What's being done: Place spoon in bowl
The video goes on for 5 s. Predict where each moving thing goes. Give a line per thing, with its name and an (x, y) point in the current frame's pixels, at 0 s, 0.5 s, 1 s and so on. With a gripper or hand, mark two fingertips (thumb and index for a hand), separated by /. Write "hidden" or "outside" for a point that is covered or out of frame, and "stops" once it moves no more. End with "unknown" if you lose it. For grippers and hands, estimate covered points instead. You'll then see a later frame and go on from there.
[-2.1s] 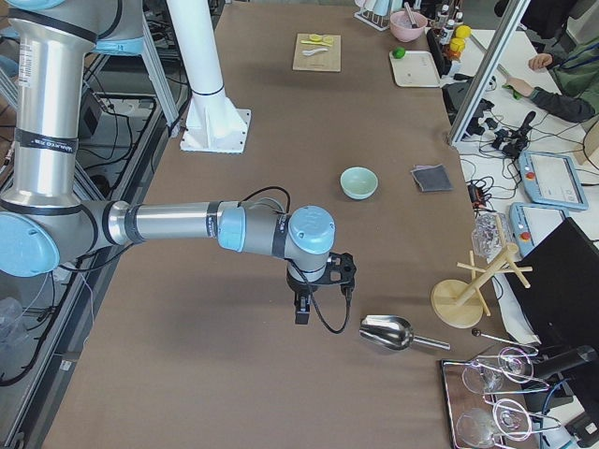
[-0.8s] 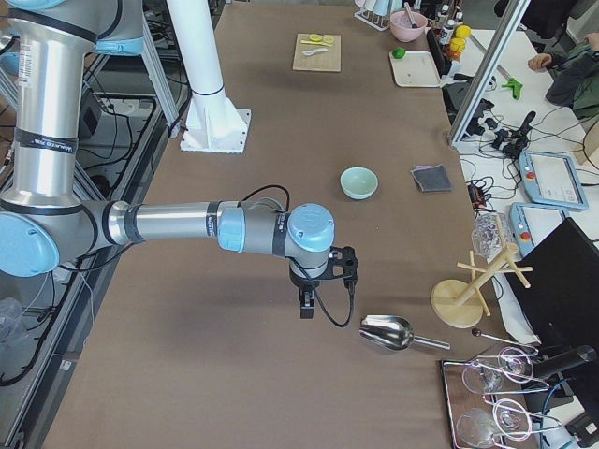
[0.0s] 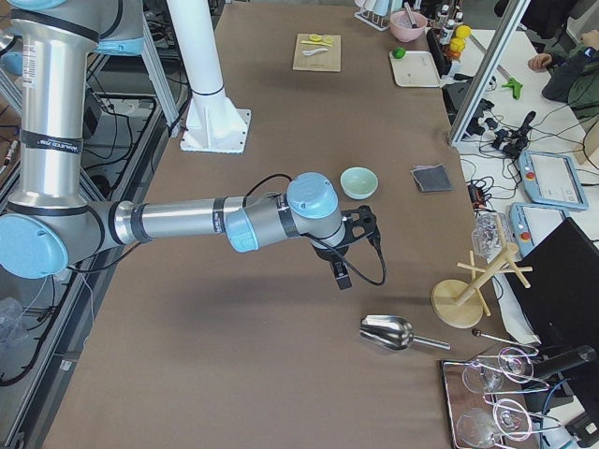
light green bowl: (358, 182) (358, 182) (358, 182) (358, 182) (358, 182) (359, 180) (360, 177) (358, 171) (343, 149) (329, 127) (328, 126)
left gripper: (345, 288)/(344, 282) (348, 249)/(347, 243) (351, 210)/(350, 204) (348, 199)/(351, 193) (344, 194)/(350, 188) (343, 192)/(350, 186) (343, 189)/(351, 183) (342, 183)/(349, 178) (330, 159)/(337, 155) (318, 135)/(324, 132) (334, 151)/(336, 147)
right gripper: outside outside outside outside (341, 11)/(341, 8) (340, 12)/(340, 9) (339, 13)/(339, 10) (339, 13)/(339, 10) (338, 14)/(338, 11) (338, 15)/(338, 12) (332, 23)/(332, 21)

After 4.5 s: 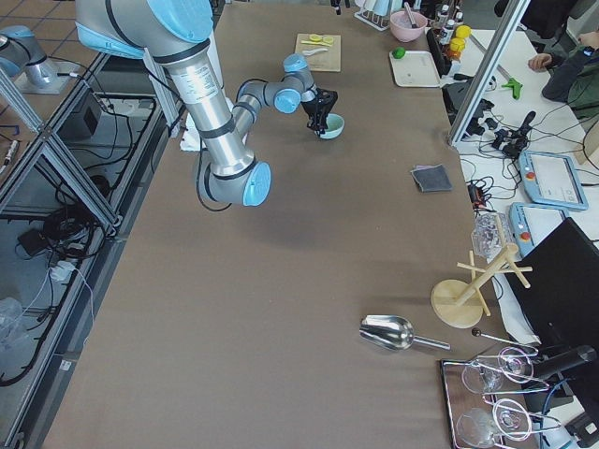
white spoon: (314, 51) (314, 51) (314, 51) (314, 51) (314, 51) (314, 51) (314, 51) (317, 56) (326, 67) (333, 81) (333, 103)
left gripper: (318, 135)/(324, 131) (334, 152)/(336, 148) (350, 169)/(348, 164) (358, 189)/(355, 184) (360, 213)/(358, 207) (360, 223)/(359, 217) (360, 224)/(359, 218) (358, 226)/(357, 221) (356, 231)/(355, 225) (353, 235)/(352, 230) (349, 241)/(349, 236)
right gripper: (338, 15)/(338, 12) (332, 24)/(332, 21) (326, 32)/(326, 30) (324, 40)/(323, 37) (323, 46)/(322, 43) (322, 50)/(321, 47) (321, 52)/(321, 49) (324, 58)/(324, 54) (334, 69)/(333, 65) (341, 81)/(340, 77) (342, 96)/(343, 94)

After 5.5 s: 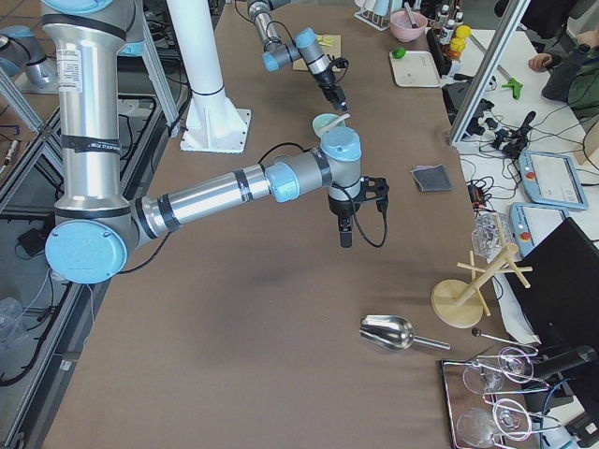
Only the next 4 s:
left gripper: (346, 247)/(345, 241) (344, 258)/(344, 252) (342, 269)/(342, 263) (335, 285)/(335, 279) (313, 316)/(313, 310) (298, 338)/(299, 331) stops
hand on the left: (579, 39)/(577, 36) (579, 39)/(577, 35) (579, 39)/(577, 35) (578, 38)/(577, 35) (576, 38)/(575, 35) (576, 37)/(576, 32) (581, 34)/(584, 26) (586, 36)/(590, 28) (592, 44)/(595, 40)

